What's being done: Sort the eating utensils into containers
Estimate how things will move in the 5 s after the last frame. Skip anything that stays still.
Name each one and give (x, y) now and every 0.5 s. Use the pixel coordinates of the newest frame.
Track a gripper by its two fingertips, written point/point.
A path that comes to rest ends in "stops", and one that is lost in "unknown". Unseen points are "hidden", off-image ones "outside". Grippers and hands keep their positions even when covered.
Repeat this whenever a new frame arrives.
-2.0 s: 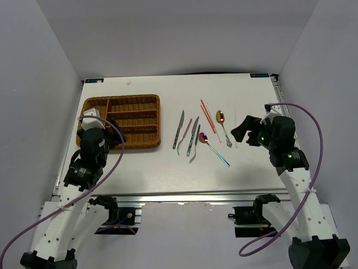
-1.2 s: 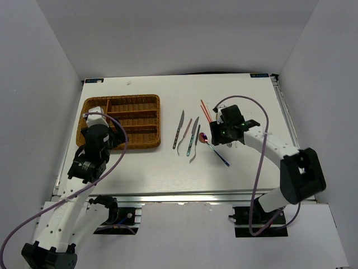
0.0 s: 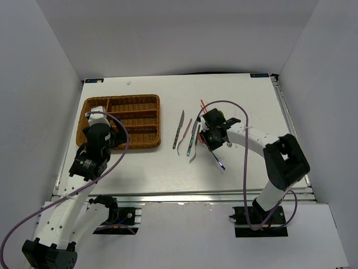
iridescent spoon: (211, 151) (161, 118) (134, 120) (133, 128) (130, 139) stops
gold spoon with ornate handle: (224, 128) (224, 128) (224, 128) (224, 128) (224, 128) (224, 128) (224, 128) (223, 128) (204, 119) (147, 117) (133, 126)
robot's left gripper: (105, 135)/(124, 130) (98, 136)/(117, 128) (96, 136)/(115, 128) stops
robot's right gripper: (209, 149)/(209, 149) (156, 112)/(156, 112) (127, 119)/(127, 119) (131, 130)/(131, 127) (145, 126)/(154, 112) (215, 113)/(229, 112) (222, 126)/(229, 126) (224, 126)/(224, 126) (206, 117)/(206, 117) (145, 115)/(145, 115) (129, 124)/(129, 124)

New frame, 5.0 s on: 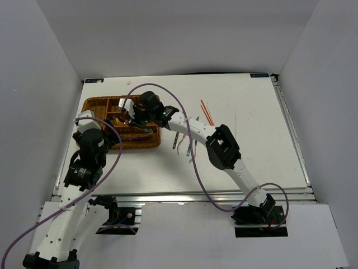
gold spoon with ornate handle: (133, 126) (132, 130) (130, 134) stops
green-handled fork: (196, 144) (196, 144) (196, 144) (196, 144) (196, 144) (198, 147) (200, 155) (187, 155) (172, 148) (145, 119) (138, 114)
robot's left gripper: (95, 137)/(115, 129) (95, 137)/(114, 129) (96, 137)/(116, 129) (97, 137)/(117, 129) (98, 137)/(118, 129) (100, 136)/(119, 129) (147, 129)/(160, 125) (172, 129)/(180, 129) (176, 129)/(177, 129) (128, 101)/(129, 99) (114, 105)/(115, 103)
robot's right gripper: (129, 124)/(129, 124) (129, 131)/(131, 119) (165, 104)/(182, 98) (200, 131)/(211, 131) (198, 134)/(205, 135) (199, 137)/(201, 137) (196, 141)/(197, 141) (177, 141)/(177, 141) (173, 143)/(175, 141) (198, 127)/(210, 128) (201, 134)/(213, 134)

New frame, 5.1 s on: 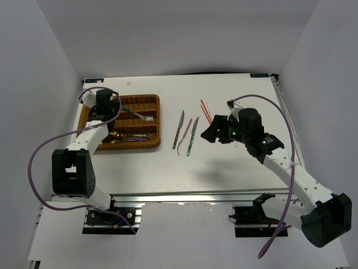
pink-handled fork: (184, 137) (184, 137) (184, 137) (184, 137) (184, 137) (184, 137) (183, 137) (176, 139) (173, 143) (167, 136) (135, 114)
robot's left gripper: (114, 104)/(115, 102) (114, 113)/(120, 100) (102, 111)/(111, 96) (94, 124)/(109, 111) (99, 138)/(116, 129) (103, 137)/(120, 129) (108, 135)/(125, 127) (147, 124)/(159, 119) (161, 122)/(167, 118) (157, 116)/(159, 114) (114, 106)/(115, 104)
robot's right gripper: (201, 134)/(214, 134) (201, 135)/(215, 134) (204, 139)/(220, 142) (189, 137)/(205, 140) (181, 129)/(190, 131) (184, 130)/(188, 131) (186, 131)/(186, 131) (173, 131)/(173, 131) (166, 134)/(166, 134) (165, 133)/(179, 128) (197, 120)/(213, 119)

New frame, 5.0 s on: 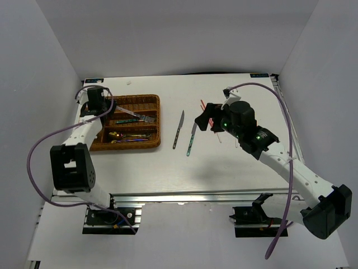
green-handled knife: (192, 136) (192, 136) (192, 136) (192, 136) (192, 136) (192, 135) (186, 131) (177, 133) (172, 129) (142, 105) (135, 96)
robot's left gripper: (115, 106)/(116, 104) (115, 113)/(117, 106) (110, 117)/(115, 101) (95, 116)/(109, 103) (101, 135)/(118, 126) (108, 133)/(123, 125) (153, 128)/(165, 123) (170, 127)/(176, 124) (174, 119)/(174, 119) (129, 96)/(129, 96) (121, 91)/(121, 91)
robot's right gripper: (196, 119)/(212, 118) (200, 125)/(217, 124) (202, 128)/(218, 129) (194, 132)/(209, 135) (189, 141)/(197, 142) (191, 143)/(192, 143) (189, 139)/(190, 139) (181, 141)/(182, 141) (176, 143)/(187, 139) (195, 133)/(212, 130) (200, 137)/(217, 134)

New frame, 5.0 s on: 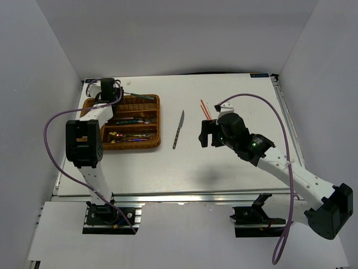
green-handled knife: (135, 95) (136, 104) (136, 109) (136, 109) (136, 109) (136, 109) (136, 109) hidden hidden (136, 109) (136, 109)
dark-handled knife: (178, 129) (178, 129) (178, 129) (178, 129) (178, 129) (182, 132) (184, 133) (178, 132) (165, 119) (136, 98) (135, 105)
robot's left gripper: (121, 91)/(121, 91) (121, 100)/(122, 92) (111, 96)/(114, 79) (104, 101)/(116, 87) (101, 128)/(118, 119) (107, 128)/(123, 120) (159, 128)/(172, 123) (178, 128)/(181, 127) (167, 114)/(167, 114) (124, 93)/(124, 93) (128, 104)/(129, 98)
robot's right gripper: (200, 137)/(217, 134) (200, 137)/(217, 133) (192, 138)/(209, 136) (183, 130)/(199, 132) (173, 136)/(184, 137) (181, 139)/(182, 139) (187, 141)/(188, 141) (185, 143)/(185, 143) (189, 140)/(205, 135) (205, 139)/(223, 136) (208, 142)/(225, 138)

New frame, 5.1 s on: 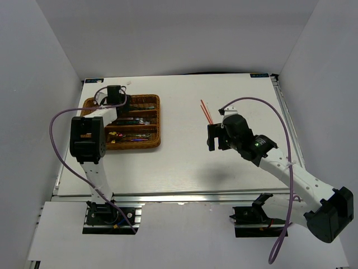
white chopstick: hidden (235, 128) (235, 128) (235, 128) (235, 128) (225, 129) (200, 125) (179, 119) (155, 105) hidden hidden
robot's left gripper: (128, 106)/(129, 98) (123, 100)/(127, 84) (117, 112)/(132, 102) (117, 138)/(134, 132) (119, 138)/(136, 132) (153, 131)/(166, 127) (185, 128)/(196, 126) (194, 121)/(194, 121) (145, 96)/(145, 96) (89, 104)/(89, 104) (93, 120)/(96, 120)
robot's right gripper: (208, 142)/(226, 138) (211, 141)/(228, 139) (224, 134)/(238, 135) (233, 135)/(238, 136) (237, 137)/(237, 137) (230, 139)/(230, 139) (201, 136)/(201, 136) (192, 138)/(192, 138) (206, 127)/(218, 129) (206, 136)/(217, 136) (205, 136)/(216, 136)

